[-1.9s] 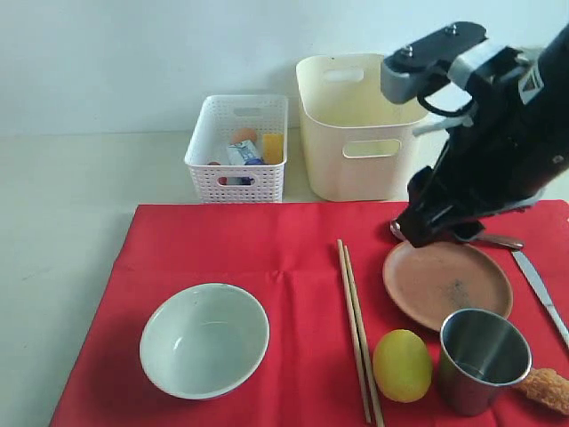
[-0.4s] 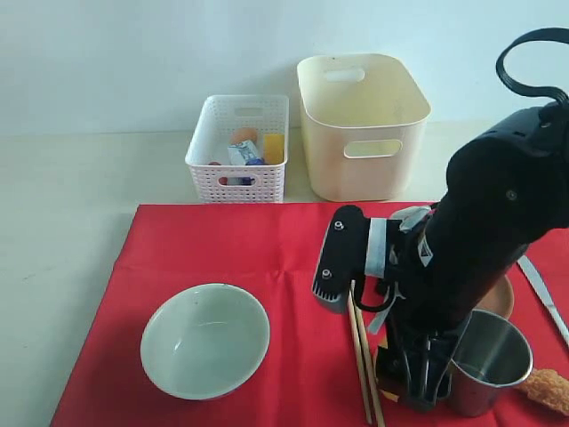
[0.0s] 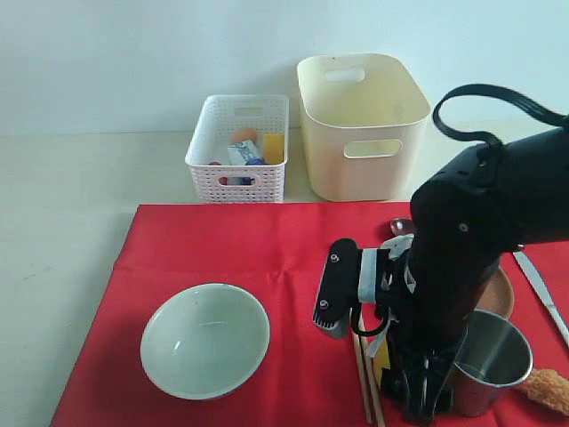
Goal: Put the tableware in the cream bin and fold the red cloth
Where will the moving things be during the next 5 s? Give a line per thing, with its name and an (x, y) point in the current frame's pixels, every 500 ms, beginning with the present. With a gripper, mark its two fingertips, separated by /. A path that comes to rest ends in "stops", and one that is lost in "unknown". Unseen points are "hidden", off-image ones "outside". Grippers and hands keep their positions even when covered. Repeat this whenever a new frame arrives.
yellow lemon: (401, 366) (388, 352) (367, 271) hidden hidden hidden hidden hidden (225, 162) stops
robot's right gripper: (401, 407)/(408, 325) (384, 389)/(397, 325) (354, 301)/(382, 243) (268, 207)/(317, 169) (208, 150)/(257, 120) (217, 128)/(260, 105) (213, 154)/(251, 130) (215, 155)/(268, 121) (222, 151)/(276, 114) (268, 158)/(320, 112) (354, 137)/(397, 96)

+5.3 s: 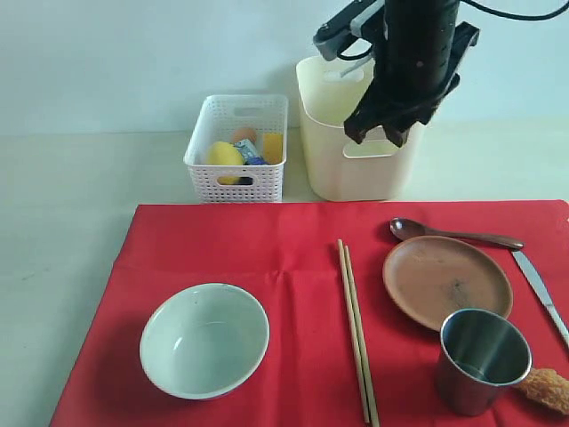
fried chicken piece: (547, 390) (547, 390) (547, 390) (546, 391) (545, 393) (549, 385) (556, 374) hidden hidden (490, 136) (446, 79)
robot's right gripper: (393, 141)/(420, 119) (547, 217)/outside outside outside (546, 413)/(560, 350) (543, 417)/(552, 377) (562, 369)/outside outside outside (450, 139)/(490, 139) (418, 62)/(454, 61)

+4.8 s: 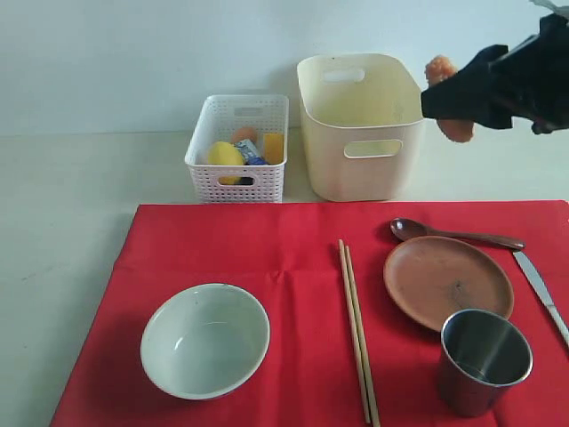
fried chicken piece: (449, 100) (440, 36) (443, 78) (456, 73) (444, 80) (345, 81) (278, 115) (241, 141) (250, 154) stops
robot's right gripper: (422, 100)/(458, 98) (410, 35)/(445, 35) (406, 86)/(438, 82) (423, 81)/(462, 66) (430, 91)/(471, 75) (308, 64)/(340, 63) (216, 123)/(243, 114) (231, 135)/(255, 123) (221, 116)/(271, 100) (330, 76)/(330, 76) (373, 131)/(373, 130)

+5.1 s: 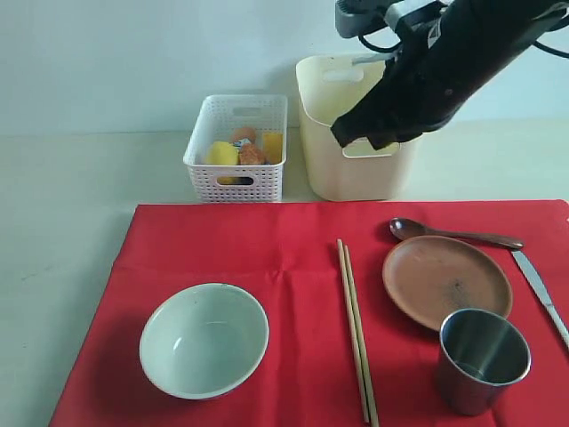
pale green bowl: (204, 341) (204, 341) (204, 341) (207, 339) (212, 336) (217, 333) (286, 189) (357, 52) (369, 85) (366, 117) (371, 126)
robot's right gripper: (372, 140)/(372, 139) (312, 148)/(326, 144) (245, 188)/(295, 157) (240, 297)/(268, 236) (235, 313)/(282, 272) (246, 314)/(249, 311) (299, 140)/(302, 138) (395, 38)/(399, 37) (394, 69)/(397, 68) (388, 101)/(391, 99) (374, 103)/(405, 86)

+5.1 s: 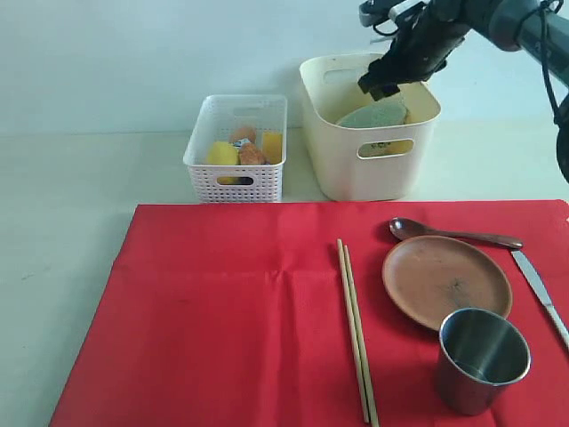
steel cup: (483, 361) (483, 361) (483, 361) (483, 361) (483, 361) (483, 361) (483, 361) (482, 365) (480, 373) (465, 368) (442, 355)
robot's right gripper: (375, 94)/(409, 77) (392, 53)/(403, 50) (418, 65)/(418, 65) (472, 107)/(473, 107) (510, 181)/(510, 180) (478, 264)/(493, 256) (469, 334)/(497, 309) (463, 336)/(490, 311) (468, 350)/(496, 325) (449, 333)/(481, 315) (453, 331)/(486, 313)

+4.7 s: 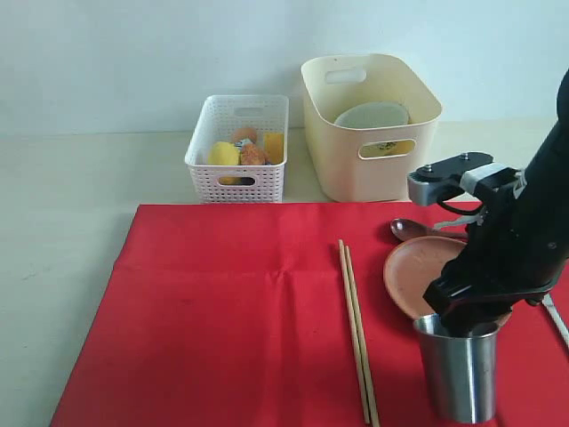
steel cup: (458, 367) (432, 346) (420, 344) (420, 344) (403, 319) (385, 232) (368, 144) (356, 95) (352, 103) stops
robot's right gripper: (447, 329)/(480, 311) (457, 333)/(491, 314) (416, 323)/(453, 294) (399, 356)/(445, 317) (390, 369)/(434, 336) (370, 89)/(427, 74) (336, 79)/(376, 66) (336, 101)/(374, 82) (342, 73)/(387, 50) (364, 55)/(395, 42) (385, 104)/(385, 104)

